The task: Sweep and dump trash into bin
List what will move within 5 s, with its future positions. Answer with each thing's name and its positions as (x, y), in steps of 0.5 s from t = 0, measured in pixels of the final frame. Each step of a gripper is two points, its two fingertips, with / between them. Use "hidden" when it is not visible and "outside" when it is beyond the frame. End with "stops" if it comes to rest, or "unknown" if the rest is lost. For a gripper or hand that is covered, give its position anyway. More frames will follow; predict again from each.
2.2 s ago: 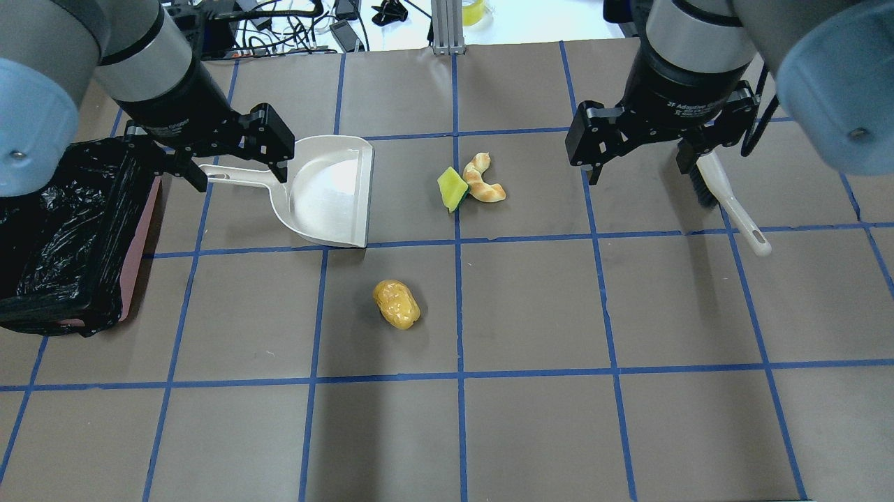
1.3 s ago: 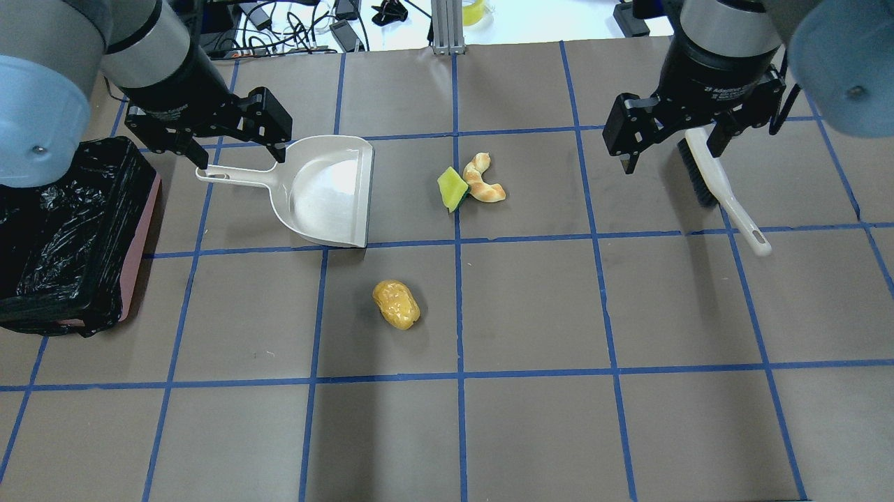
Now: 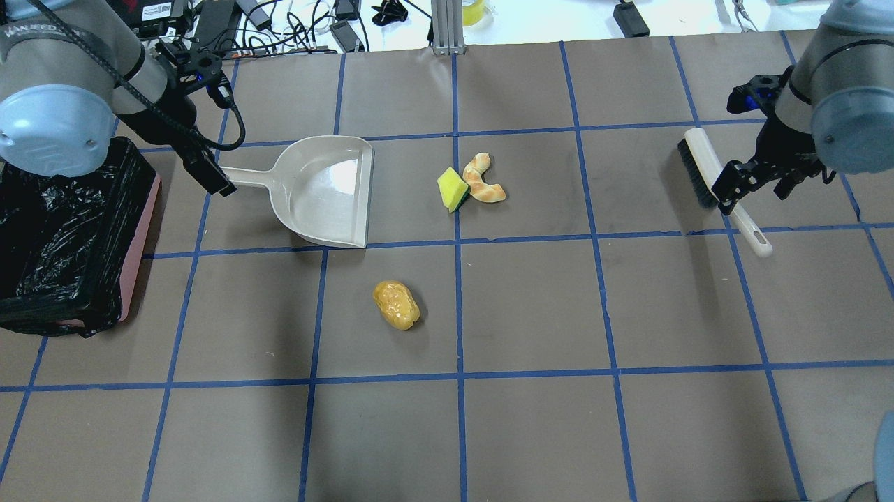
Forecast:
white hand brush with black bristles: (718, 183) (718, 183) (718, 183) (718, 180) (702, 174) (652, 171) (582, 187) (511, 202) (440, 215) (367, 214) (387, 190)
croissant: (482, 180) (482, 180) (482, 180) (482, 180) (482, 180) (482, 180) hidden hidden hidden (395, 158) (395, 158)
robot's left gripper: (208, 152)/(231, 191) (236, 137)/(237, 180) (238, 146)/(237, 187) (246, 160)/(244, 199) (250, 166)/(248, 203) (255, 181)/(254, 198) (255, 188)/(254, 192) (255, 189)/(254, 192) (256, 190)/(255, 193) (267, 189)/(266, 192) (269, 189)/(269, 192)
robot's right gripper: (723, 211)/(775, 197) (730, 229)/(776, 216) (735, 247)/(774, 237) (747, 245)/(761, 242) (741, 235)/(756, 231) (671, 238)/(688, 235) (573, 264)/(590, 263) (499, 280)/(515, 281) (437, 277)/(452, 277) (362, 276)/(377, 275) (342, 282)/(358, 280)

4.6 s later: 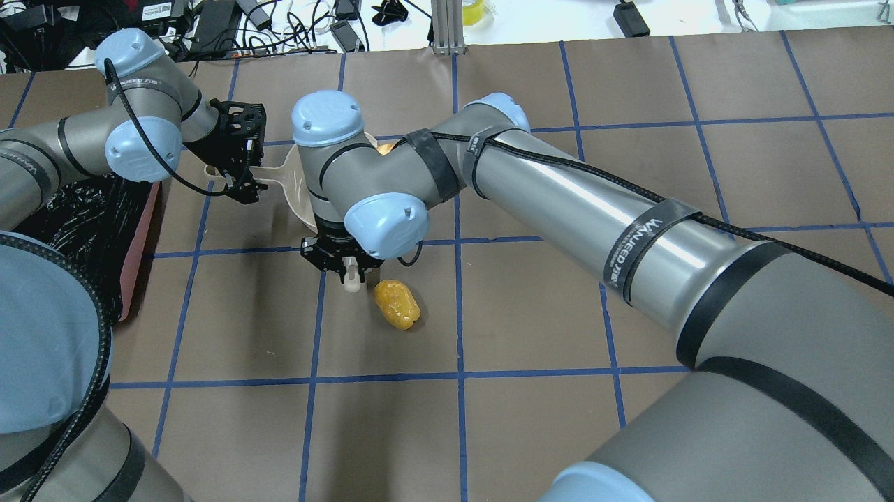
white dustpan: (321, 185) (322, 185) (323, 185) (323, 186) (323, 186) (323, 187) (316, 209) (306, 241) (297, 259) (290, 271) (283, 280)
white hand brush with black bristles: (352, 213) (396, 184) (440, 155) (432, 156) (410, 167) (387, 178) (409, 219) (450, 273) (441, 302) (413, 322) (386, 337)
yellow-green sponge piece: hidden hidden (360, 190) (354, 191) (345, 192) (336, 193) (327, 217) (318, 250) (309, 267) (301, 280) (295, 290)
croissant: (395, 158) (395, 158) (395, 158) (384, 161) (370, 166) (355, 170) (347, 194) (342, 226) (334, 242) (325, 252) (317, 259)
robot's left gripper: (268, 189)/(268, 192) (269, 189)/(269, 192) (270, 190)/(270, 194) (270, 193)/(270, 197) (270, 193)/(270, 197) (270, 194)/(270, 197) (260, 197)/(259, 201) (248, 237)/(247, 241) (230, 273)/(229, 277) (223, 275)/(222, 279) (224, 279)/(223, 283)
robot's right gripper: (346, 280)/(362, 279) (359, 272)/(376, 271) (446, 218)/(462, 215) (455, 213)/(469, 209) (423, 235)/(438, 232) (384, 252)/(399, 250) (407, 244)/(423, 243) (450, 314)/(469, 316) (436, 403)/(453, 409) (385, 432)/(401, 438) (351, 401)/(366, 406)

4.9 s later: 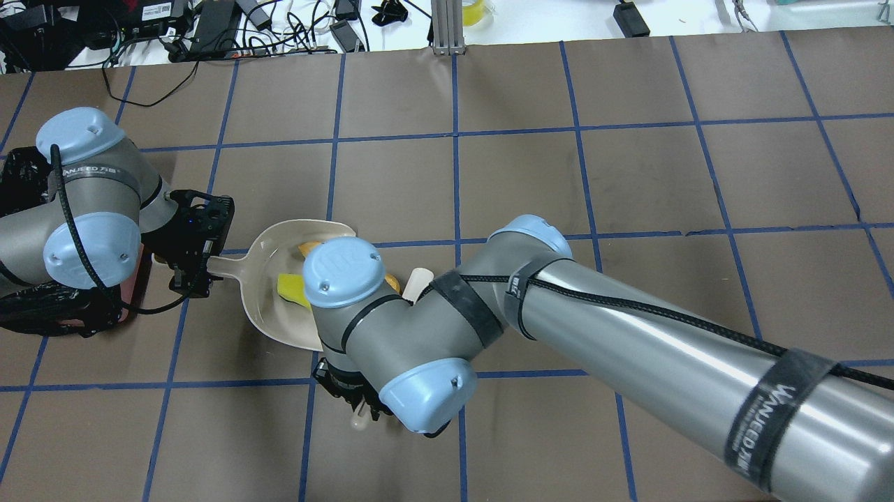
white dustpan: (284, 280) (281, 279) (279, 278) (277, 277) (281, 276) (276, 265) (255, 246) (169, 232) (83, 217) (3, 206) (1, 236)
white hand brush with black bristles: (393, 337) (363, 333) (333, 329) (319, 321) (359, 294) (449, 241) (571, 175) (618, 173) (665, 171) (709, 169) (719, 171)
yellow-green sponge piece: (295, 290) hidden hidden hidden (289, 293) (284, 283) (275, 266) hidden hidden hidden hidden
croissant: (319, 259) (310, 256) (301, 252) (293, 252) (287, 261) (279, 253) (271, 234) hidden hidden hidden hidden
yellow-orange potato: (383, 294) hidden hidden hidden (316, 303) (311, 291) (291, 270) (196, 252) (100, 235) (11, 219) hidden
robot's left gripper: (224, 278)/(223, 282) (224, 279)/(223, 283) (224, 275)/(223, 279) (225, 273)/(224, 277) (228, 271)/(227, 275) (232, 271)/(231, 275) (205, 259)/(205, 263) (100, 223)/(100, 227) outside outside outside
robot's right gripper: (361, 411)/(376, 417) (307, 384)/(323, 386) (277, 383)/(295, 384) (314, 390)/(331, 390) (346, 381)/(363, 380) (442, 293)/(459, 292) (581, 238)/(598, 236) (672, 227)/(688, 225) (709, 231)/(725, 229) (728, 232)/(744, 230) (738, 234)/(754, 232)

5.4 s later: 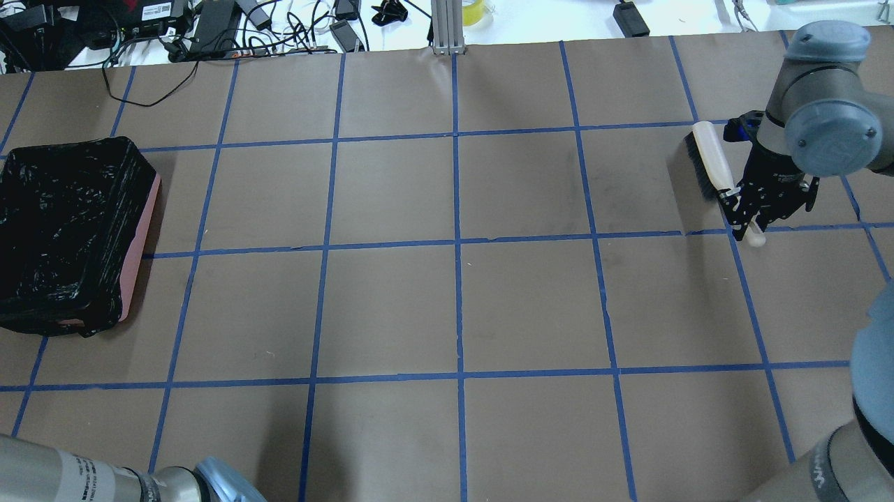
white dustpan: hidden hidden hidden (53, 154) (125, 133) (203, 132) (259, 159) (299, 179) (302, 186) (305, 192) (306, 195)
robot's left gripper: outside outside outside outside (25, 125)/(25, 130) (130, 144)/(129, 148) (196, 171)/(195, 174) (235, 179)/(234, 183) (239, 186)/(238, 189) (239, 186)/(237, 192) (232, 160)/(223, 190)
robot's right gripper: (737, 238)/(753, 237) (737, 239)/(753, 237) (724, 236)/(767, 232) (733, 215)/(790, 209) (759, 166)/(831, 156) (666, 105)/(750, 103) (614, 133)/(700, 134) (611, 128)/(694, 128) stops

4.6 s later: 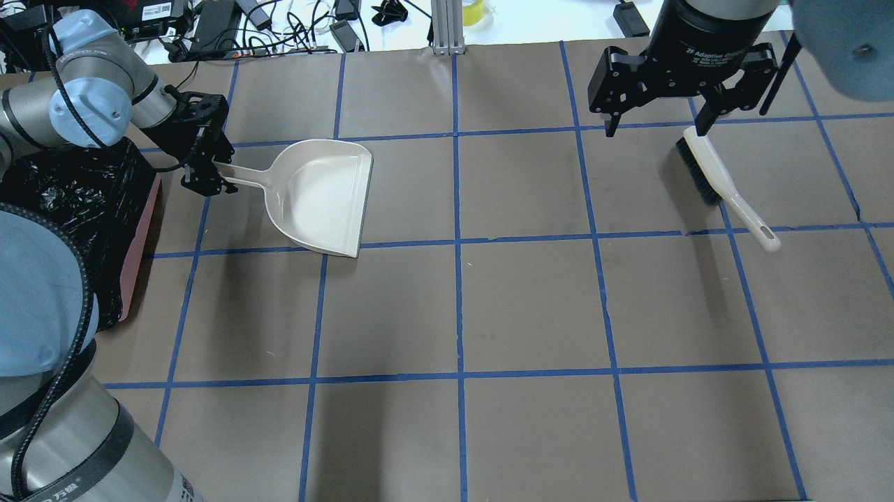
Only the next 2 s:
robot's left gripper: (239, 185)/(236, 193) (228, 155)/(219, 187) (200, 134)/(191, 176) (192, 119)/(205, 163) (225, 136)/(278, 160)

